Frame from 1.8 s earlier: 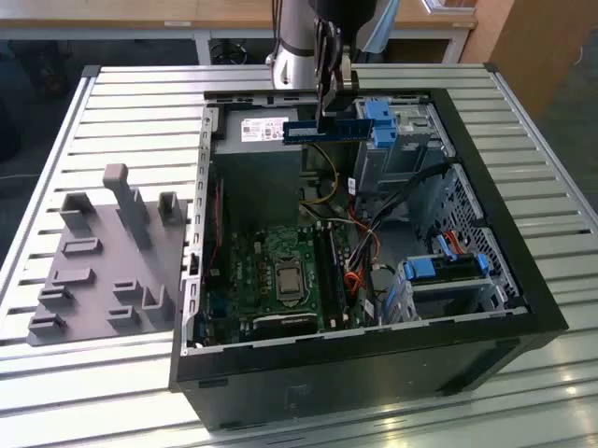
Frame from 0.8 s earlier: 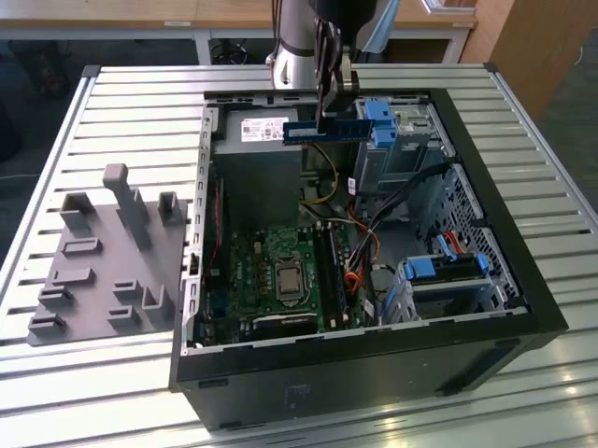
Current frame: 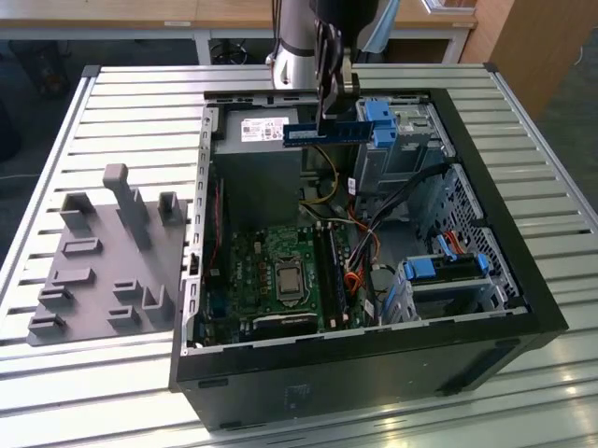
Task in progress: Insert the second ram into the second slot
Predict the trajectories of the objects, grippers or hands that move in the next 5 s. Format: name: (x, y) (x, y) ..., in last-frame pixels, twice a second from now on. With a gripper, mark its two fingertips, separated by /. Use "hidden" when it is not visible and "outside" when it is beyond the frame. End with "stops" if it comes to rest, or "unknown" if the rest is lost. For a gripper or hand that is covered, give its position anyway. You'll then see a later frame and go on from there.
blue RAM stick: (328, 133) (329, 135) (329, 136) (329, 137) (329, 138) (329, 139) (330, 140) (331, 142) (331, 145) (331, 149) (332, 153)
gripper: (320, 163)/(320, 164) (320, 163)/(321, 165) (321, 165)/(321, 166) (321, 165)/(321, 167) (321, 166)/(321, 168) (321, 167)/(321, 169) (321, 168)/(321, 169) (321, 169)/(322, 171) (322, 171)/(322, 173) (322, 174)/(323, 176) (323, 178)/(323, 180)

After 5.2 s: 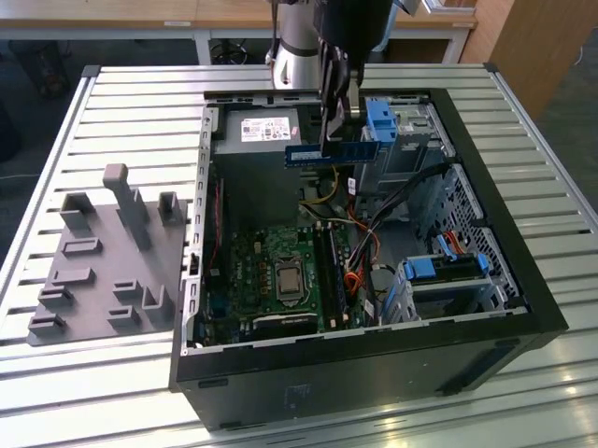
blue RAM stick: (333, 154) (333, 158) (334, 161) (334, 164) (335, 167) (335, 171) stops
gripper: (323, 180)/(324, 182) (324, 183)/(324, 185) (324, 186)/(325, 188) (325, 188)/(325, 190) (325, 191)/(326, 193) (326, 194)/(326, 196) stops

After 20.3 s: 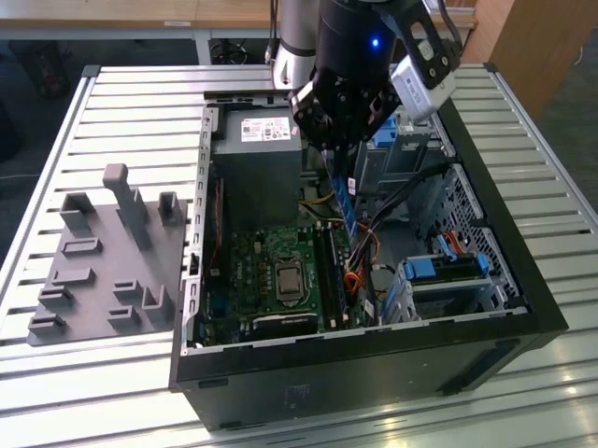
blue RAM stick: (340, 183) (340, 186) (339, 189) (339, 192) (338, 196) (338, 200) (338, 203) (337, 205) (337, 208) stops
gripper: (334, 198)/(332, 199) (334, 200)/(331, 201) (334, 203)/(331, 203) (334, 205)/(331, 205) (333, 208)/(330, 208) (332, 210)/(330, 211) (332, 213)/(329, 213) (332, 215)/(329, 215) (331, 217)/(329, 217) stops

